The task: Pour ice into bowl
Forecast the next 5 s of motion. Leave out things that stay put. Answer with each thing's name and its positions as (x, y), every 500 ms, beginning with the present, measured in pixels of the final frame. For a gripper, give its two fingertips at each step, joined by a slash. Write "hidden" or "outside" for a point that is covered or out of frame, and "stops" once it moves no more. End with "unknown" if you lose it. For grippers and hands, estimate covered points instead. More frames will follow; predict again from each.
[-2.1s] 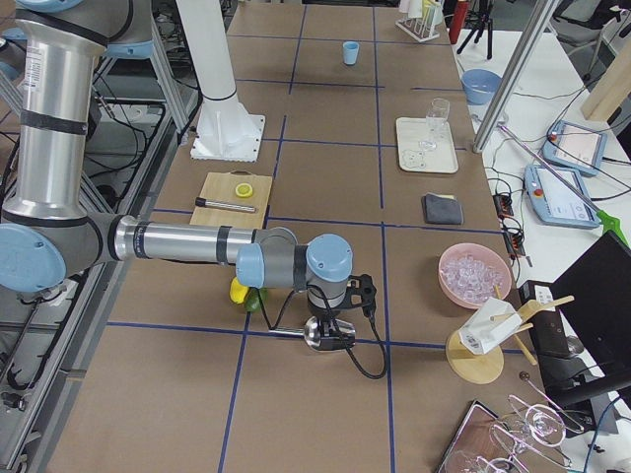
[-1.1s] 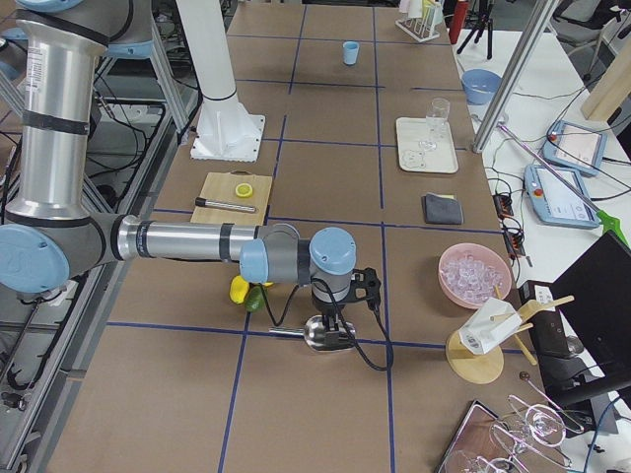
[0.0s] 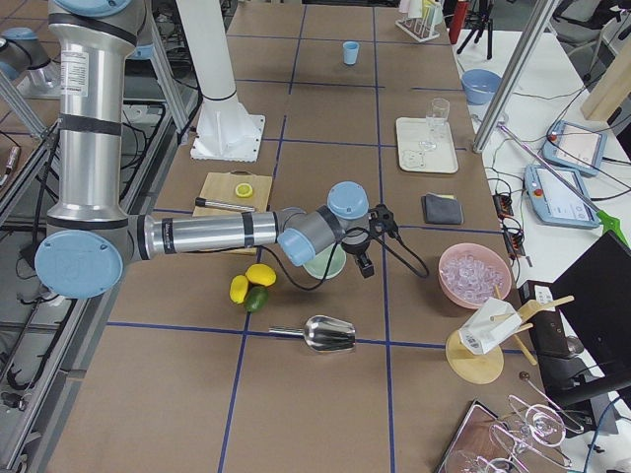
light green bowl: (324, 260) (324, 260) hidden hidden hidden hidden (337, 102) (335, 102) (333, 102) hidden hidden
robot's right gripper: (352, 246)/(365, 272) (340, 253)/(350, 277) (330, 265)/(337, 283) (338, 259)/(338, 260) (351, 190)/(351, 191) (345, 135)/(345, 136) (337, 114)/(338, 115) (334, 111)/(334, 112) (345, 102)/(345, 111) (365, 120)/(370, 137) (389, 174)/(402, 195)

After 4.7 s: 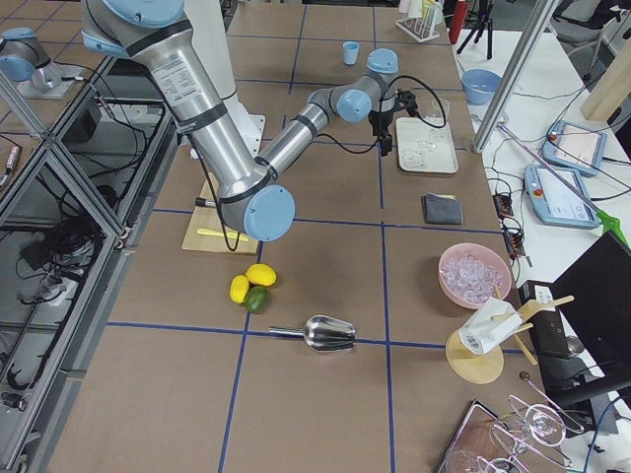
robot's left gripper: outside outside outside outside (357, 15)/(352, 23) (342, 30)/(340, 39) (341, 42)/(340, 52) (346, 50)/(344, 60) (348, 54)/(345, 64) (351, 52)/(349, 61) (353, 52)/(352, 61)
robot's right gripper: (375, 137)/(383, 156) (391, 203)/(407, 225) (368, 264)/(384, 293) (354, 279)/(367, 310) (352, 280)/(365, 310) stops

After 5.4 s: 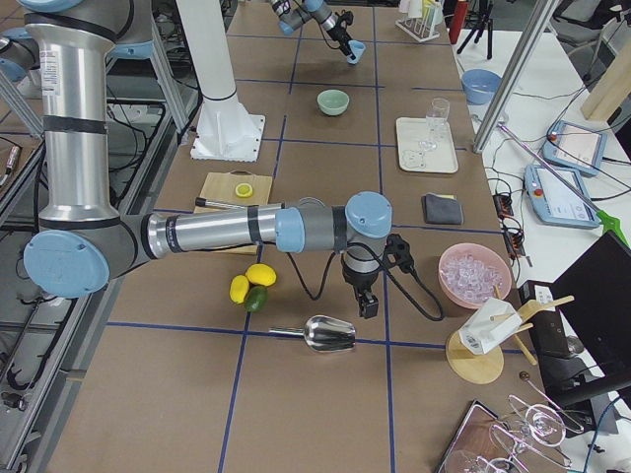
light blue cup: (355, 52) (362, 44) (368, 38) (372, 37) (371, 41) (363, 52) (355, 62) (352, 69) (349, 75) stops
robot's left gripper: (354, 53)/(353, 60) (363, 43)/(360, 51) (372, 40)/(365, 49) (377, 38)/(370, 48) (378, 39)/(371, 51) (372, 50)/(365, 63) (363, 58)/(357, 72) (357, 69)/(352, 81) (355, 71)/(351, 80) stops
robot's right gripper: (350, 282)/(363, 313) (349, 283)/(363, 314) (343, 290)/(354, 322) (333, 297)/(343, 330) (330, 299)/(339, 332) (327, 301)/(336, 335) (324, 303)/(332, 337) stops

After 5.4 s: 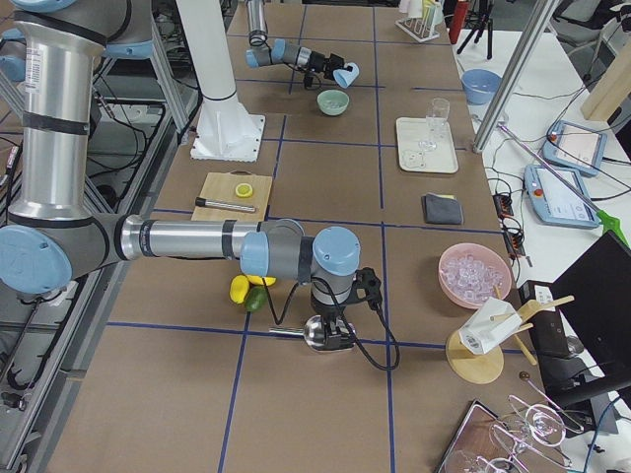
light blue cup: (346, 75) (345, 67) (345, 59) (344, 54) (342, 56) (341, 59) (341, 54) (343, 46) (344, 46) (345, 47) (346, 51)
robot's left gripper: (352, 72)/(349, 79) (352, 66)/(349, 76) (352, 56)/(348, 71) (351, 52)/(347, 60) (350, 54)/(346, 59) (346, 61)/(341, 68) (345, 58)/(340, 63) (345, 46)/(343, 51) (345, 45)/(344, 51) (346, 48)/(344, 55) (347, 51)/(345, 59)
robot's right gripper: (322, 306)/(329, 341) (322, 306)/(329, 340) (321, 306)/(328, 341) (320, 305)/(327, 340) (315, 304)/(322, 339) (310, 304)/(316, 339) stops

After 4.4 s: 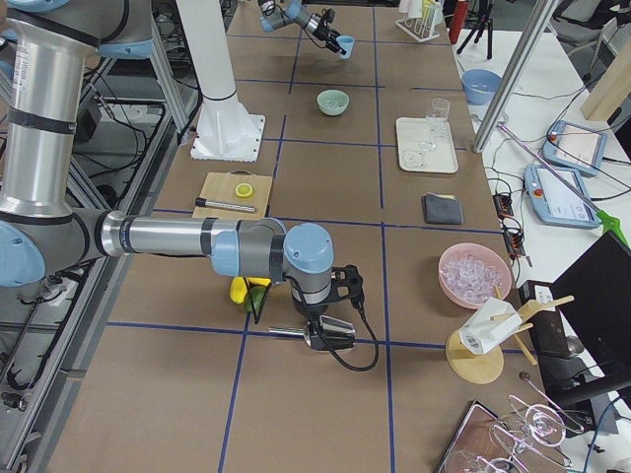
robot's left gripper: (346, 47)/(344, 54) (347, 52)/(345, 59) (345, 48)/(343, 58) (356, 33)/(352, 44) (365, 14)/(360, 26) outside/(366, 0) outside outside outside outside outside
robot's right gripper: (310, 306)/(316, 341) (310, 306)/(316, 341) (310, 306)/(316, 341) (310, 306)/(316, 341) (311, 305)/(318, 340) (317, 295)/(325, 329) (330, 273)/(340, 307) (341, 231)/(353, 261) (343, 178)/(357, 202) (334, 121)/(342, 143) (334, 92)/(338, 110)

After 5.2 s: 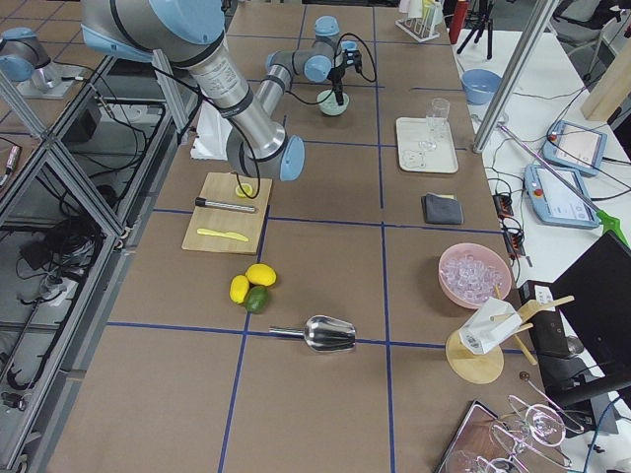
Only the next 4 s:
light green bowl: (333, 102) (333, 102) (333, 101) (332, 100) (336, 101) (343, 102) (348, 138) (341, 187) (328, 236)
robot's right gripper: (338, 89)/(341, 105) (335, 98)/(336, 112) (333, 106)/(333, 118) (333, 112)/(333, 113) (335, 104)/(335, 105) (342, 108)/(342, 109) (353, 146)/(353, 147) (350, 206)/(350, 207) (335, 254)/(335, 255)

